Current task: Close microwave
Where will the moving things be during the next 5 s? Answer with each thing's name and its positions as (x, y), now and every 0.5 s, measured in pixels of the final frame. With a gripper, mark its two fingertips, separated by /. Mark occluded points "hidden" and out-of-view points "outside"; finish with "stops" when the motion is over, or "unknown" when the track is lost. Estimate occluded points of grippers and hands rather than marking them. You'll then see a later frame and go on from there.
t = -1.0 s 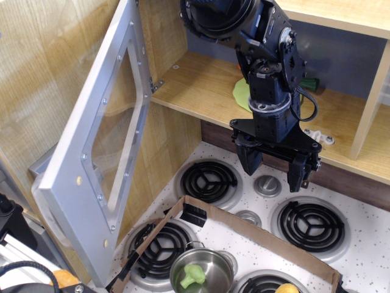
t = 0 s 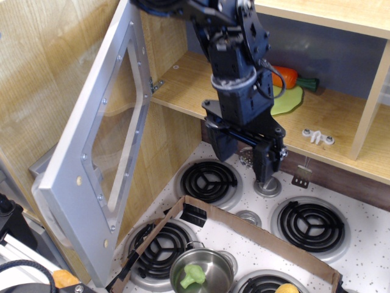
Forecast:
silver microwave door: (102, 140) (102, 140) (102, 140) (102, 140) (102, 140) (104, 141) (114, 142) (147, 136) (212, 121) (245, 94) (257, 82)
black robot gripper: (223, 160)/(263, 182) (192, 106)/(229, 133) (154, 68)/(188, 99) (80, 50)/(112, 87) (23, 59)/(49, 98) (11, 92)/(41, 130) (49, 131)/(76, 168) (95, 124)/(123, 155) (158, 123)/(190, 151) (194, 104)/(224, 131) (222, 93)/(250, 120)

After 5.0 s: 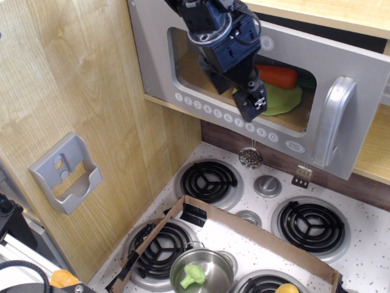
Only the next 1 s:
black robot gripper: (222, 93)/(250, 120) (236, 83)/(265, 110) (246, 76)/(276, 103)

